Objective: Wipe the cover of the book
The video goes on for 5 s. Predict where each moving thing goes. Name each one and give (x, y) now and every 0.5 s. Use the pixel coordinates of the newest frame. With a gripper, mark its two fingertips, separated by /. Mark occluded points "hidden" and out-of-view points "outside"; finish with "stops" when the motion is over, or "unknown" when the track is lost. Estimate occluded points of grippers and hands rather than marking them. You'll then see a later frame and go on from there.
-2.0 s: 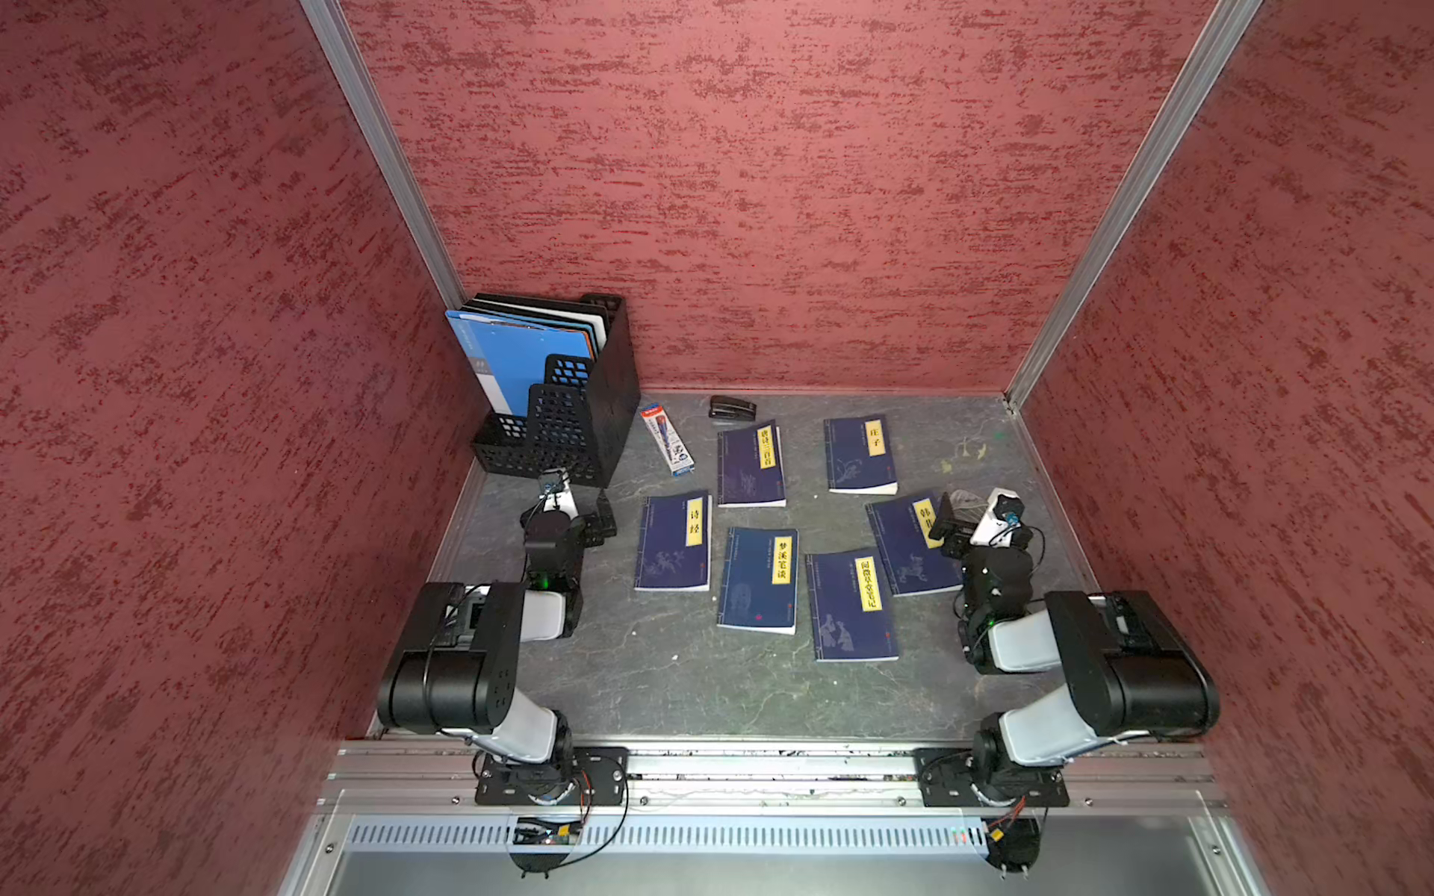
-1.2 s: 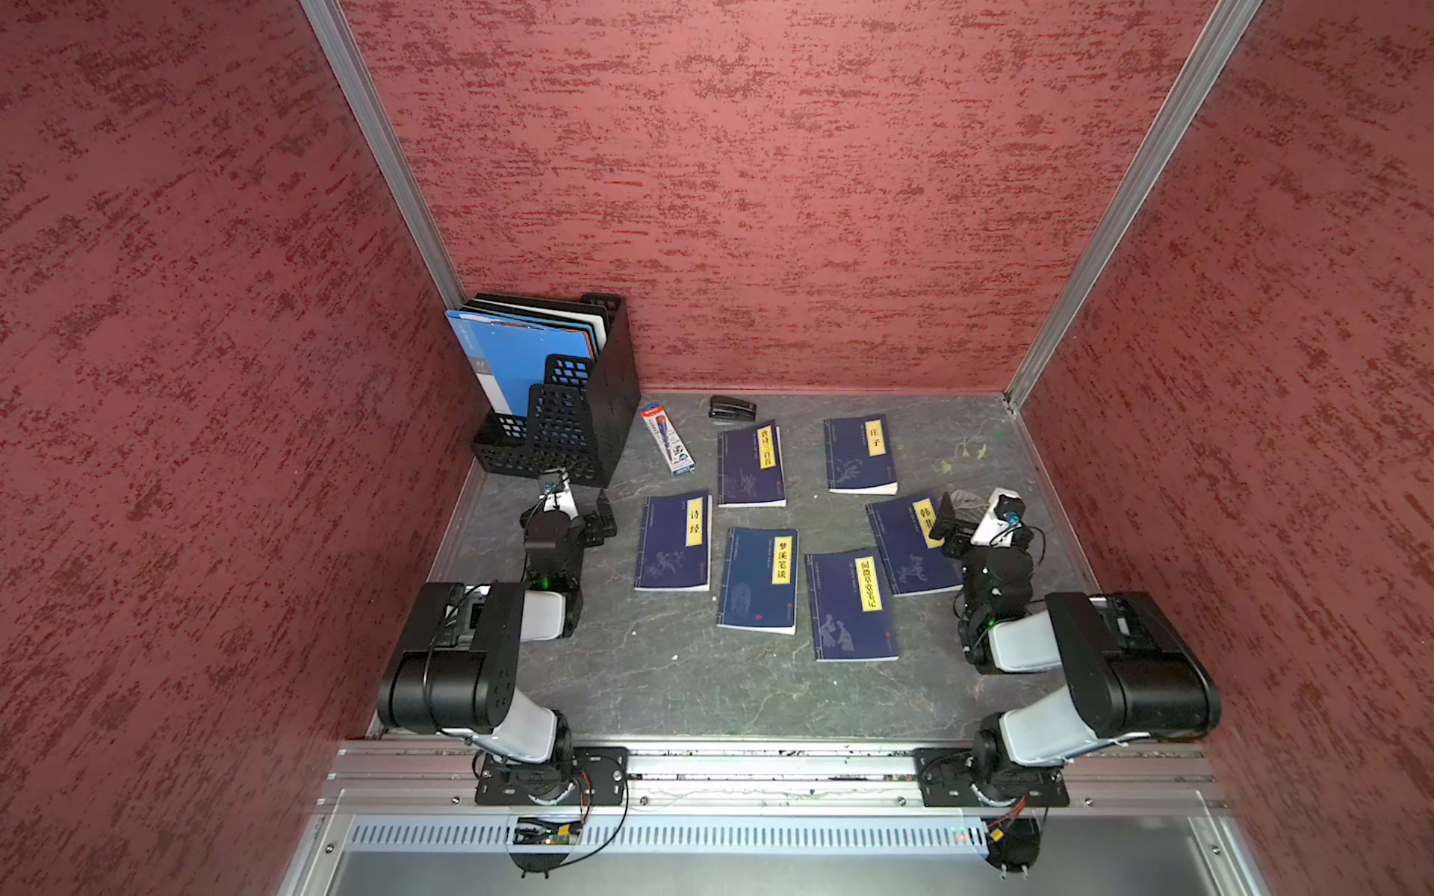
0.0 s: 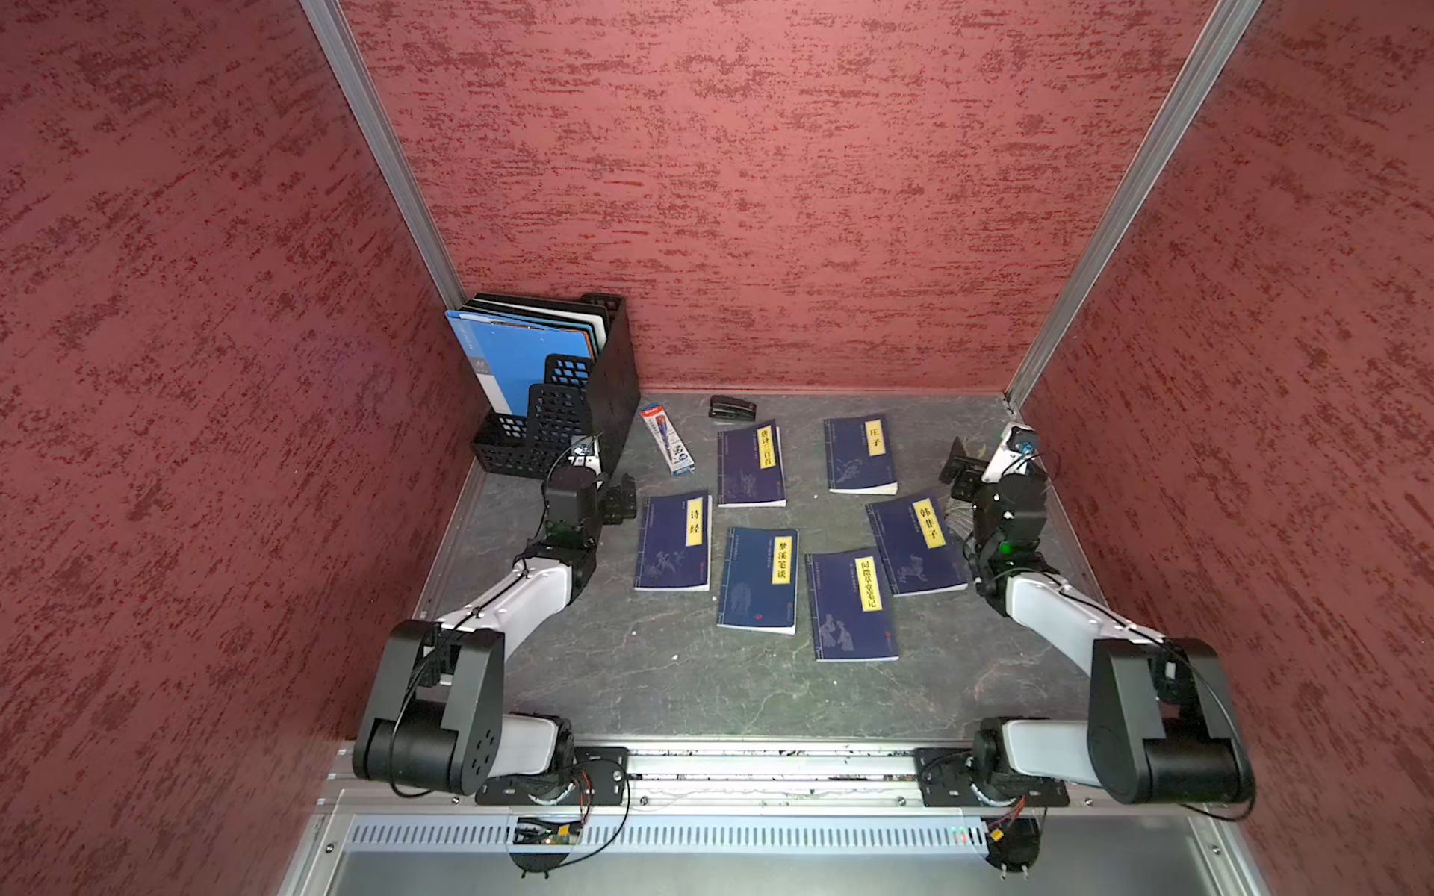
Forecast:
grey cloth: (968, 506) (968, 506) (968, 506) (968, 508) (974, 506) (988, 493) (866, 456) (753, 460) (668, 495) (675, 501) (682, 508)
robot's left gripper: (570, 478)/(625, 477) (577, 477)/(631, 474) (586, 491)/(639, 486) (591, 491)/(644, 486) (595, 495)/(647, 490) (597, 499)/(649, 494) (599, 504)/(651, 496) (591, 512)/(644, 500) (584, 518)/(637, 503) stops
robot's right gripper: (960, 440)/(1018, 455) (958, 471)/(1014, 489) (963, 495)/(1016, 514) (956, 517)/(1006, 536) (962, 518)/(994, 530) (987, 505)/(994, 508) (899, 459)/(905, 460) (738, 475)/(743, 474) (685, 504)/(690, 501) (705, 505)/(710, 503) (709, 519)/(713, 517)

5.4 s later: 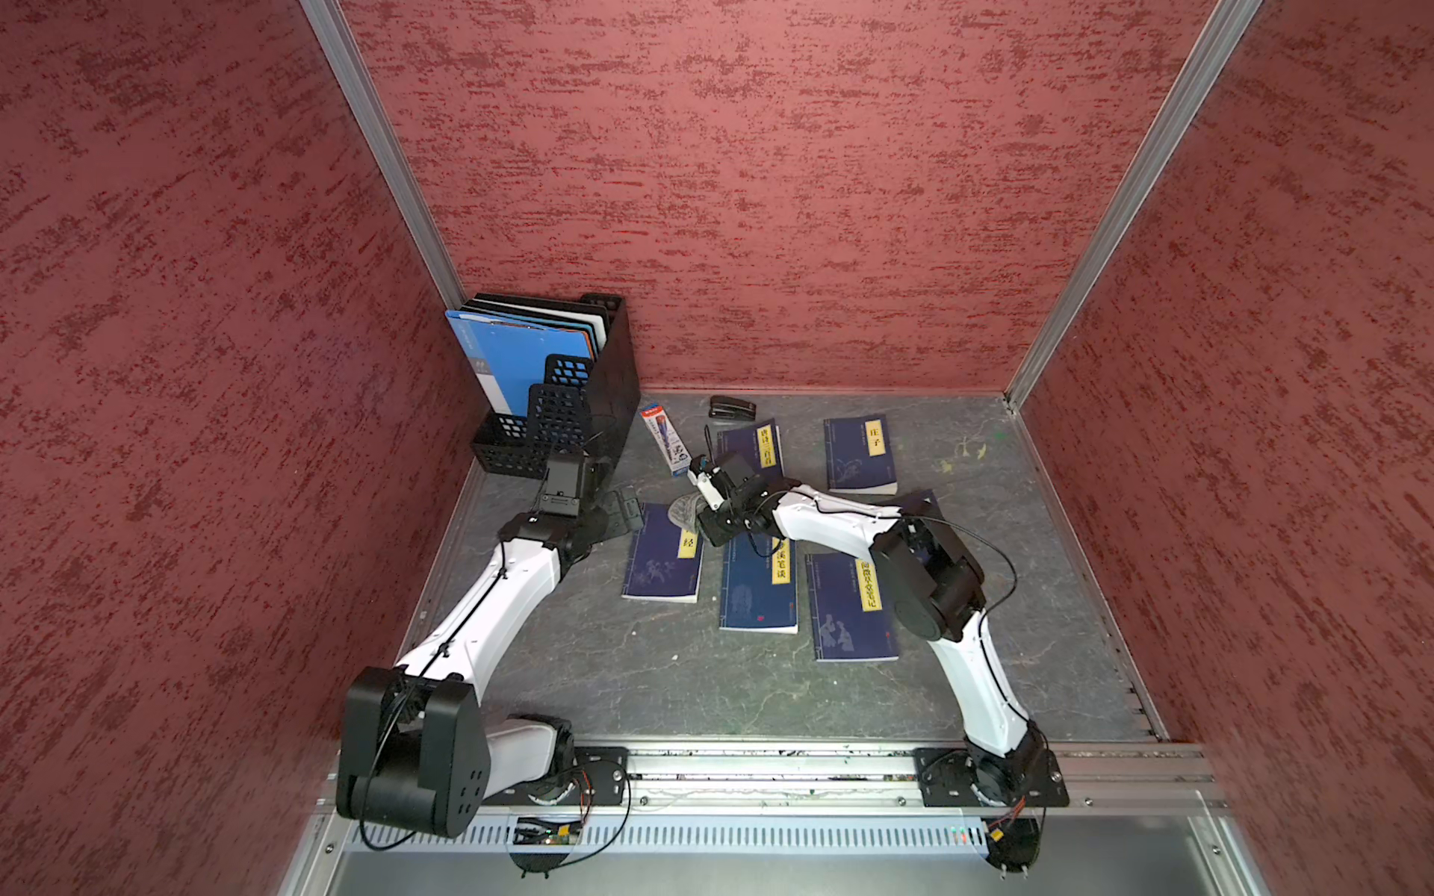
grey cloth: (688, 513) (675, 515) (665, 537) (663, 566) (662, 529) (668, 526) (645, 549) (648, 531) (621, 560) stops
robot's right gripper: (710, 520)/(713, 518) (689, 487)/(692, 485) (682, 539)/(685, 538) (685, 585)/(688, 583) (676, 543)/(679, 542) (684, 537)/(687, 536) (665, 554)/(668, 552) (664, 541)/(666, 539) (641, 565)/(643, 563) (641, 569)/(644, 567) (634, 582)/(637, 580)

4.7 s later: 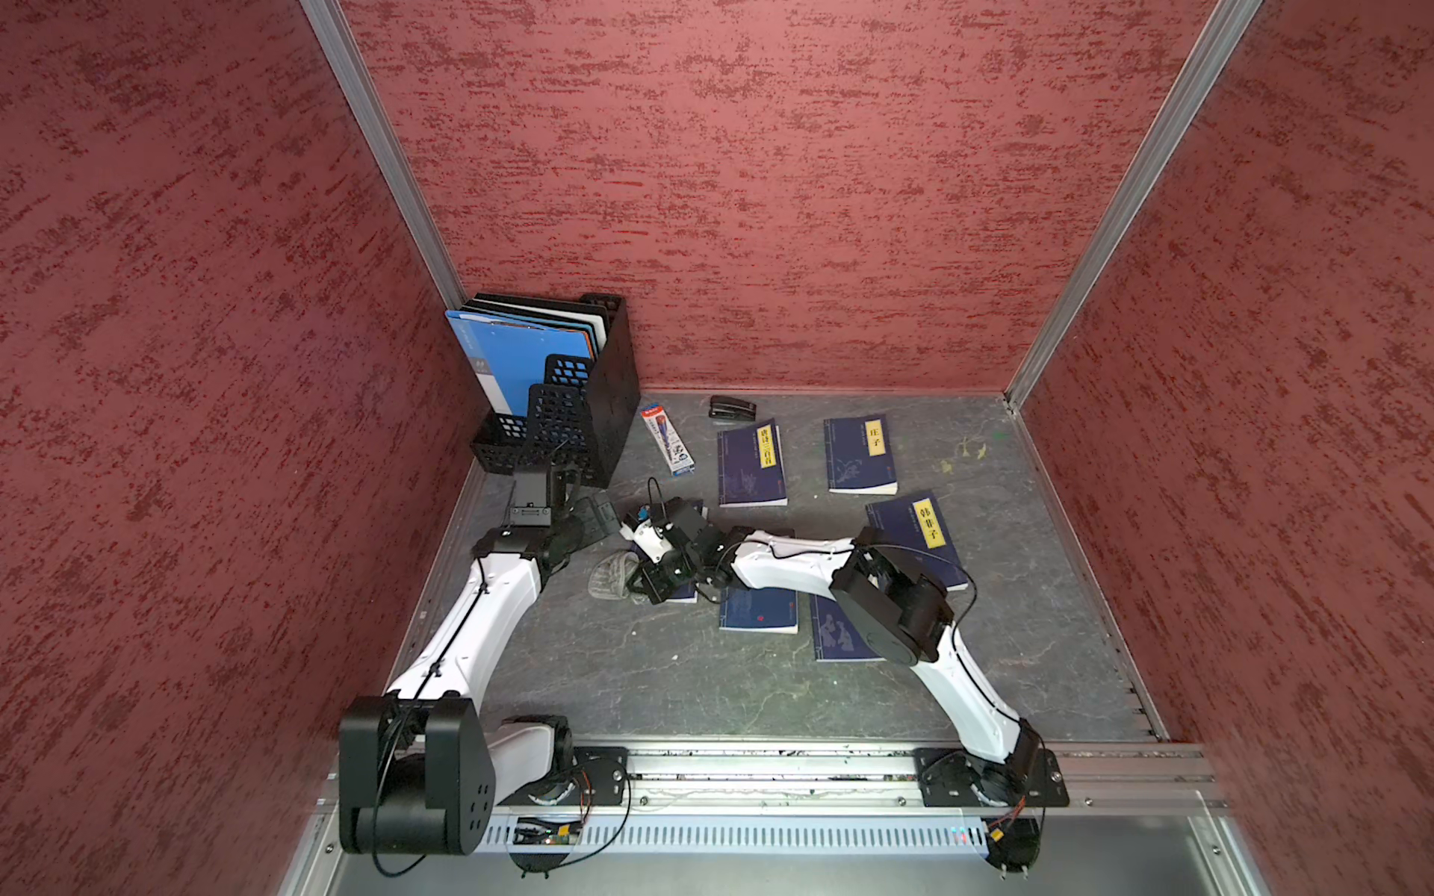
grey cloth: (614, 578) (625, 556) (626, 563) (627, 570) (633, 534) (628, 555) (628, 548) (638, 505) (640, 532) (642, 550) (651, 547)
robot's right gripper: (633, 583)/(636, 581) (644, 561)/(647, 559) (647, 510)/(650, 509) (652, 567)/(654, 565) (650, 532)/(652, 531) (646, 572)/(648, 570) (642, 578)/(644, 576) (649, 509)/(652, 508) (656, 534)/(659, 533) (660, 575)/(663, 573) (674, 518)/(676, 517)

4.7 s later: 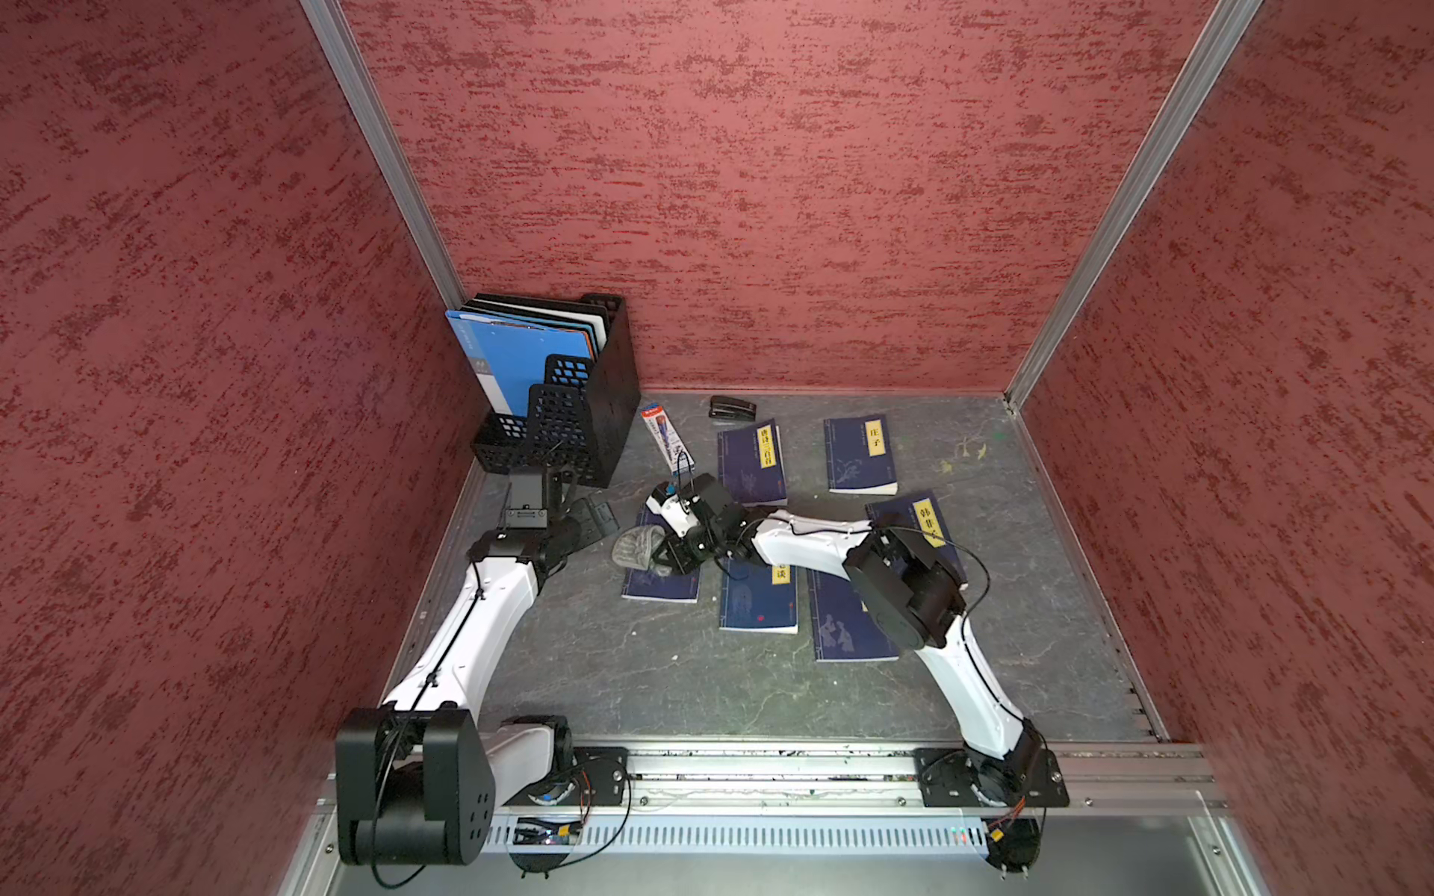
grey cloth: (641, 549) (658, 545) (657, 550) (674, 517) (703, 522) (732, 539) (762, 556) stops
robot's left gripper: (559, 536)/(609, 511) (559, 535)/(609, 510) (566, 538)/(616, 514) (568, 538)/(619, 515) (583, 546)/(634, 527) (590, 549)/(641, 531) (592, 548)/(642, 530) (594, 548)/(644, 530) (592, 548)/(638, 529) (609, 562)/(642, 547) (603, 554)/(629, 540)
robot's right gripper: (660, 553)/(663, 552) (678, 535)/(681, 534) (675, 573)/(678, 572) (693, 516)/(696, 515) (715, 508)/(720, 506) (753, 549)/(772, 542) (745, 519)/(781, 507) (690, 540)/(717, 533) (690, 550)/(712, 546) (677, 550)/(695, 547) (663, 553)/(681, 550)

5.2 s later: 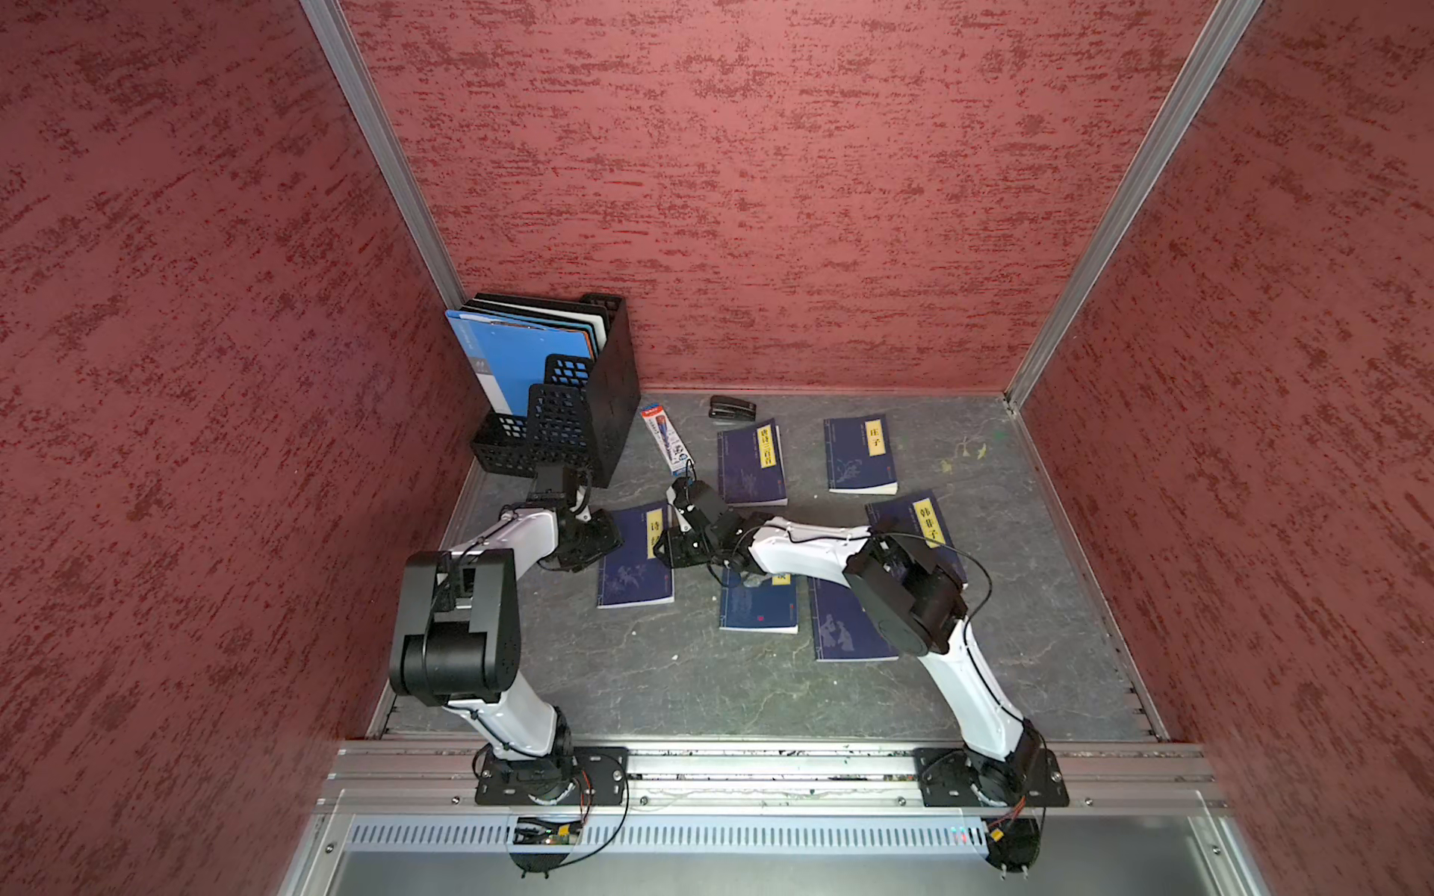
dark blue book with yellow label: (634, 556) (627, 547) (605, 547) stops
robot's right gripper: (656, 550)/(673, 547) (650, 546)/(666, 544) (630, 552)/(649, 549) (661, 531)/(694, 518) (742, 556)/(782, 541) (751, 553)/(789, 540) (735, 536)/(773, 529) (729, 552)/(770, 552) (747, 558)/(772, 557) (766, 594)/(772, 592) (770, 551)/(775, 550)

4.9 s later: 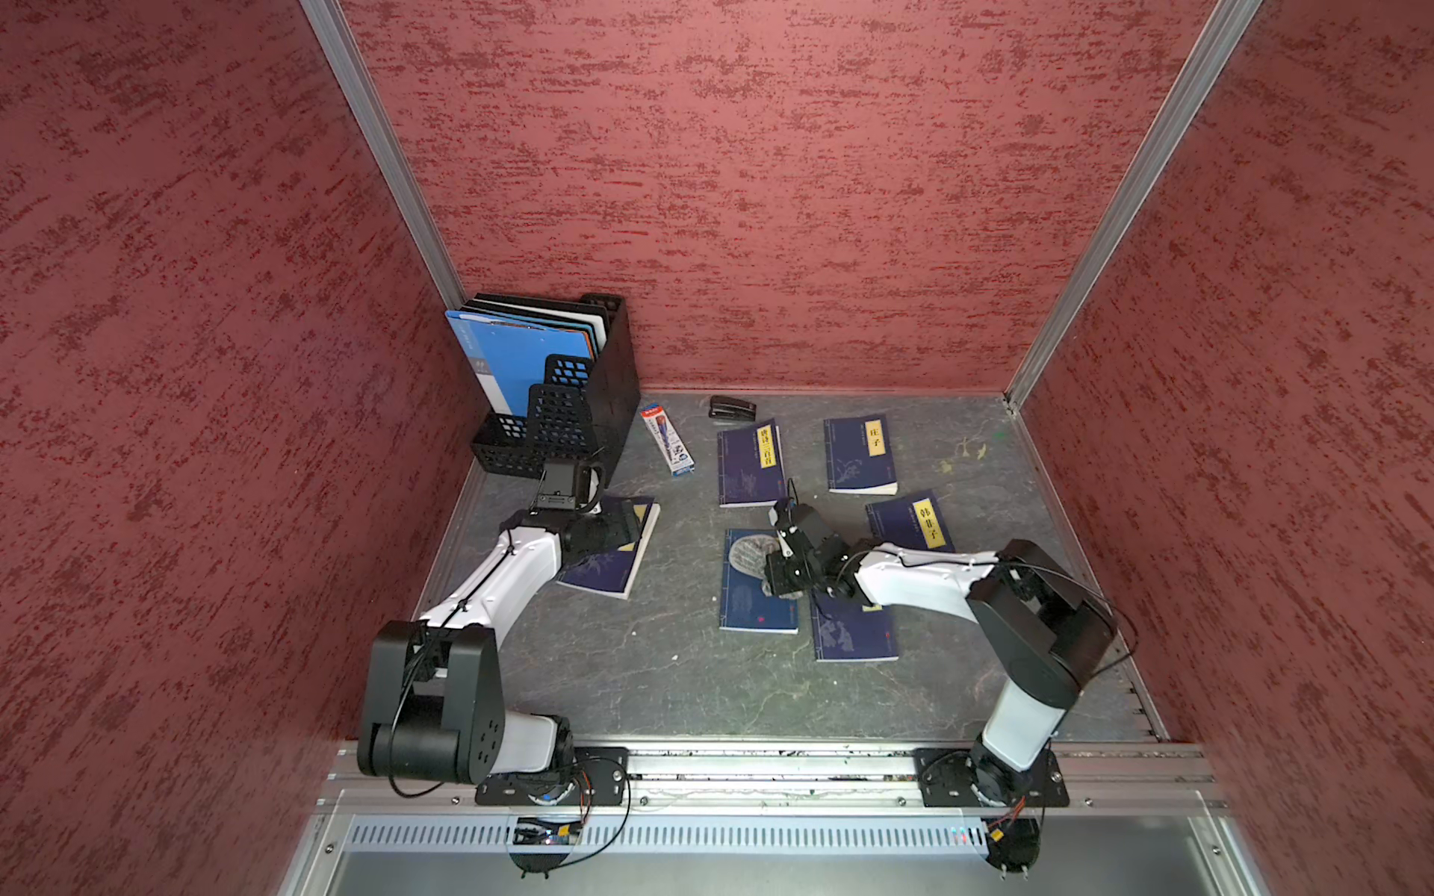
grey cloth: (755, 556) (752, 578) (752, 593) (754, 585) (754, 561) (746, 579) (735, 547) (727, 566) (722, 556) (718, 535) (713, 585)
robot's right gripper: (769, 570)/(775, 569) (774, 557)/(779, 555) (768, 608)/(773, 607) (773, 618)/(778, 617) (767, 554)/(773, 553) (763, 578)/(769, 577) (751, 564)/(757, 563) (744, 566)/(749, 564) (733, 592)/(739, 590) (730, 543)/(736, 541) (727, 599)/(733, 596)

